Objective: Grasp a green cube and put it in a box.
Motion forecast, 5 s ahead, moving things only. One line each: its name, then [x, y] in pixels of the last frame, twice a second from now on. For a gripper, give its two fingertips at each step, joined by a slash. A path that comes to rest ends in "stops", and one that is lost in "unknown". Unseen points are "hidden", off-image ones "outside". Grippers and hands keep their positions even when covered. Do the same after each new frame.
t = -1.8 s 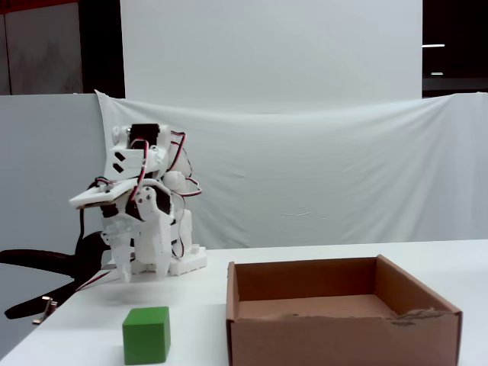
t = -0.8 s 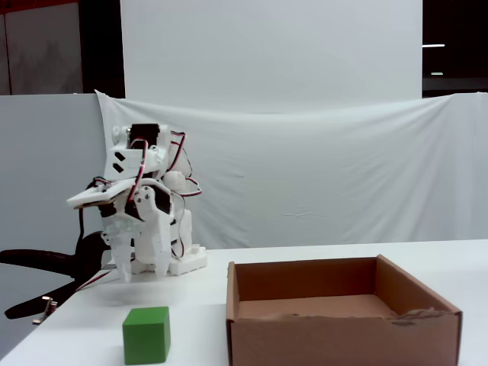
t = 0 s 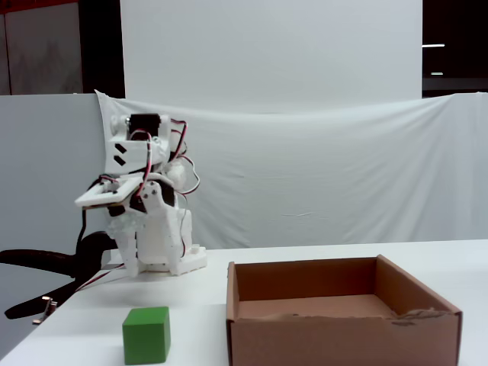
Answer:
green cube: [146, 335] [146, 335] [146, 335] [146, 335] [146, 335] [146, 335] [145, 335] [142, 324] [139, 309] [183, 281] [270, 257]
white robot gripper: [134, 276]/[175, 273] [112, 283]/[170, 278] [98, 294]/[170, 287] [111, 319]/[187, 309] [117, 328]/[187, 320] [119, 333]/[179, 328] [116, 339]/[171, 337] [114, 329]/[166, 327] [112, 313]/[162, 313] [156, 278]/[209, 273] [244, 253]/[294, 245]

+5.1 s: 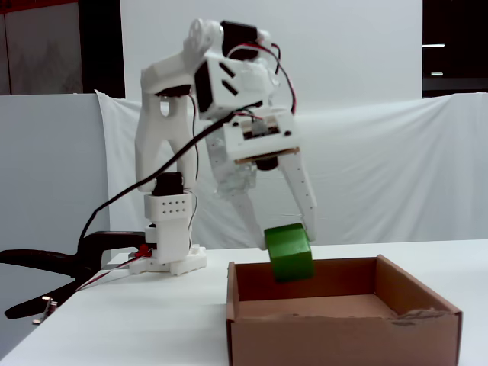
green cube: [289, 252] [323, 285] [314, 303] [311, 310] stops
white robot gripper: [263, 249]/[312, 240] [298, 282]/[344, 271] [289, 303]/[341, 292] [287, 290]/[347, 273] [278, 255]/[343, 234] [212, 221]/[272, 207] [165, 230]/[218, 217] [142, 267]/[184, 261] [135, 282]/[172, 280] [137, 281]/[174, 277] [138, 281]/[176, 275]

